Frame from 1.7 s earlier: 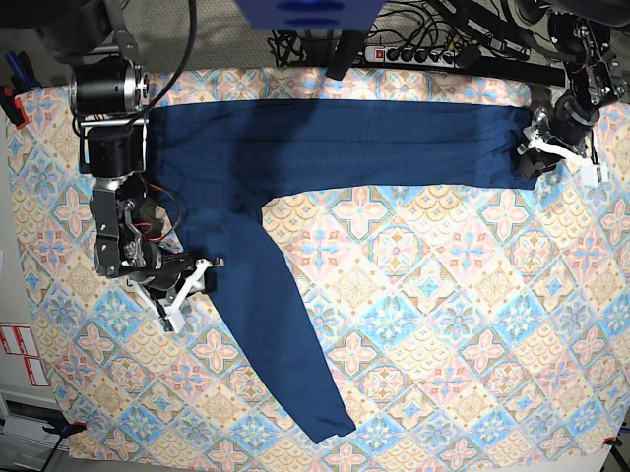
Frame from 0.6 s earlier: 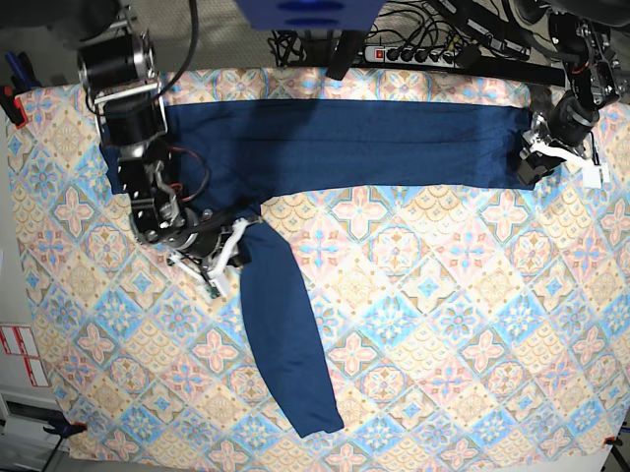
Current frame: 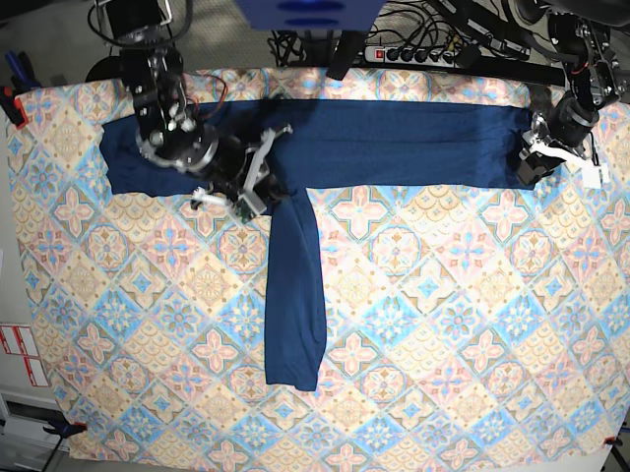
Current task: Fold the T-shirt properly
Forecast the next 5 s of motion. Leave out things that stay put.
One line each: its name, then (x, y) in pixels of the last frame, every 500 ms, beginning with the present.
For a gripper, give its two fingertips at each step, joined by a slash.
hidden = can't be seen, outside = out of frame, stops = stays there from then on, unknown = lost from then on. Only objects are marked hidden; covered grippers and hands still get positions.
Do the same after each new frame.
navy blue long-sleeved T-shirt: (309, 179) (310, 175) (311, 170) (312, 169) (312, 169) (312, 169) (312, 168) (318, 162) (320, 155) (319, 149) (320, 147)
robot's left gripper: (528, 174)/(516, 179) (529, 174)/(516, 179) (528, 220)/(515, 224) (415, 284)/(398, 283) (340, 291)/(324, 291) (330, 282)/(314, 285) (295, 268)/(280, 268) (320, 292)/(319, 292) (369, 240)/(368, 240) (437, 195)/(435, 195) (448, 157)/(446, 157)
robot's right gripper: (280, 181)/(279, 182) (301, 115)/(300, 116) (257, 151)/(245, 161) (235, 169)/(222, 178) (223, 180)/(209, 188) (223, 183)/(209, 192) stops

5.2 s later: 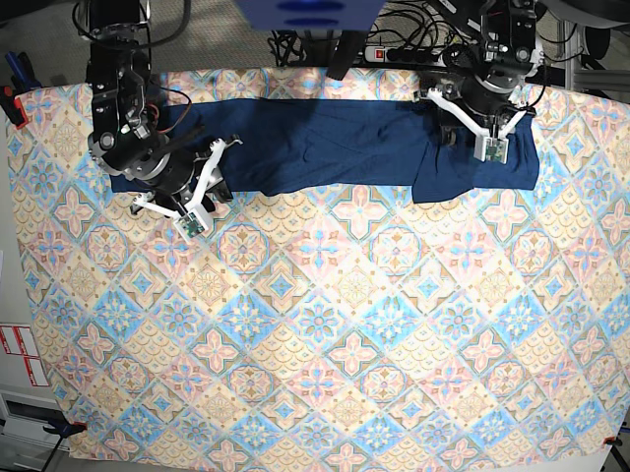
robot's left gripper: (462, 136)/(440, 134) (486, 171)/(465, 175) (461, 176)/(444, 184) (460, 195)/(459, 195) (520, 171)/(519, 171) (520, 154)/(515, 156) (582, 155)/(564, 165) (556, 153)/(536, 155) (546, 143)/(526, 144) (522, 139)/(502, 140) (499, 140)/(494, 139)

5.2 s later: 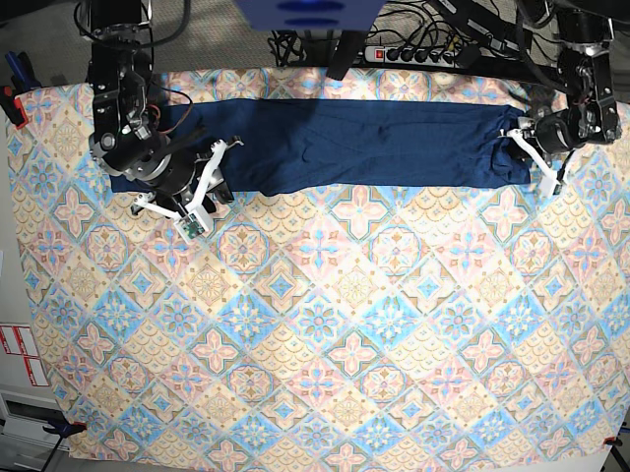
navy blue long-sleeved T-shirt: (315, 145) (317, 148) (320, 152) (306, 150) stops
robot's left gripper: (506, 145)/(502, 144) (550, 166)/(546, 166) (513, 168)/(508, 168) (450, 164)/(445, 162) (407, 162)/(402, 160) (366, 151)/(362, 149) (395, 174)/(366, 156) (497, 184)/(470, 176) (496, 179)/(472, 173) (495, 179)/(472, 173) (496, 185)/(472, 179)
robot's right gripper: (225, 186)/(211, 194) (225, 187)/(211, 195) (224, 187)/(210, 195) (212, 192)/(198, 200) (188, 199)/(174, 206) (183, 202)/(169, 208) (184, 201)/(169, 208) (159, 176)/(139, 182) (176, 140)/(157, 141) (177, 136)/(159, 136) (184, 135)/(167, 133)

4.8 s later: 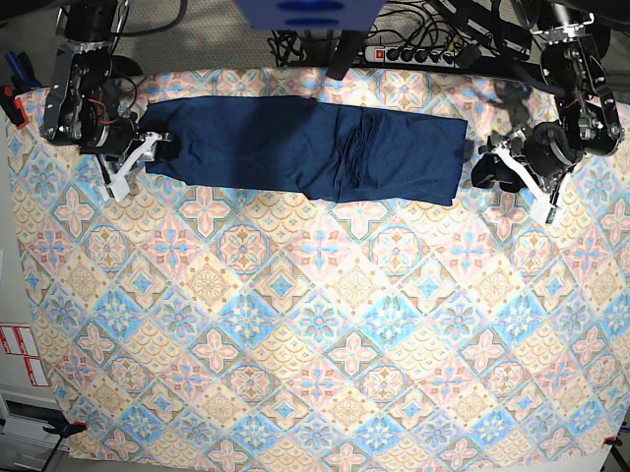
navy blue long-sleeved T-shirt: (303, 148) (304, 148) (304, 148) (305, 148) (305, 148) (305, 148) (305, 148) (312, 148) (301, 153) (296, 168) (324, 164)
robot's right gripper: (175, 134)/(158, 134) (208, 131)/(193, 129) (193, 140)/(179, 139) (161, 150)/(141, 148) (180, 140)/(153, 140) (196, 138)/(169, 140) (187, 137)/(162, 136) (221, 126)/(195, 129) (187, 145)/(183, 145) (178, 186)/(174, 185) (262, 176)/(258, 178)

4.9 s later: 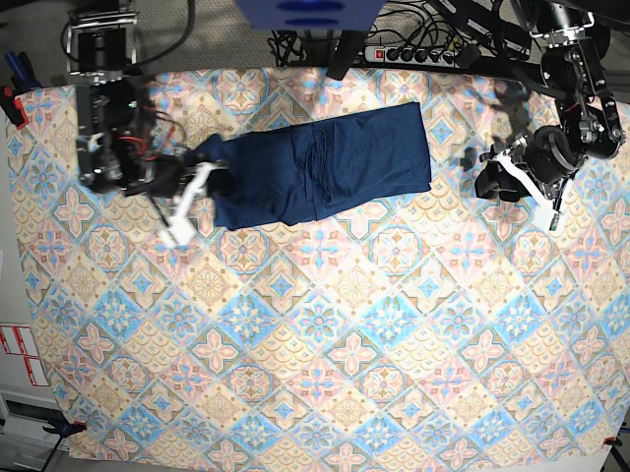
navy blue long-sleeved T-shirt: (319, 165) (343, 161) (356, 158) (358, 157) (358, 158) (357, 160) (356, 161) (356, 161) (355, 160) (355, 157) (356, 149)
robot's left gripper: (495, 190)/(474, 185) (495, 187)/(475, 183) (495, 188)/(475, 184) (499, 186)/(478, 182) (491, 185)/(471, 182) (491, 185)/(470, 181) (492, 186)/(471, 182) (492, 187)/(471, 182) (443, 171)/(424, 156) (447, 176)/(428, 158) (539, 188)/(517, 178)
robot's right gripper: (233, 175)/(229, 176) (316, 176)/(313, 179) (350, 171)/(347, 175) (349, 168)/(346, 172) (366, 163)/(357, 179) (295, 183)/(283, 199) (349, 139)/(346, 149) (393, 158)/(390, 168) (331, 184)/(326, 193) (349, 144)/(346, 154) (424, 145)/(421, 155)

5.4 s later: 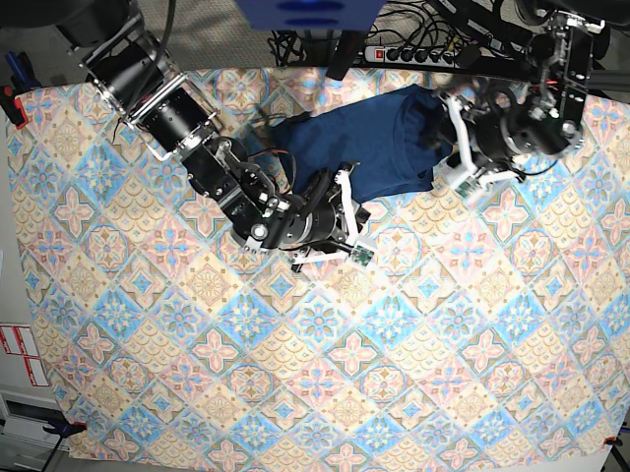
navy blue long-sleeved T-shirt: (354, 147) (352, 147) (349, 151) (337, 162) (331, 174) (333, 175) (333, 175) (290, 204) (238, 231) (224, 239) (220, 241)
robot's left gripper: (445, 150)/(426, 131) (411, 126)/(396, 105) (444, 146)/(429, 127) (415, 207)/(399, 189) (426, 245)/(407, 228) (573, 228)/(550, 230) (571, 208)/(548, 211) stops
robot's right gripper: (354, 205)/(349, 213) (347, 207)/(342, 215) (327, 184)/(322, 191) (273, 183)/(269, 192) (287, 198)/(282, 208) (384, 165)/(380, 174) (392, 152)/(390, 155) (318, 206)/(316, 208) (254, 249)/(252, 251) (247, 266)/(245, 268) (232, 227)/(229, 230)

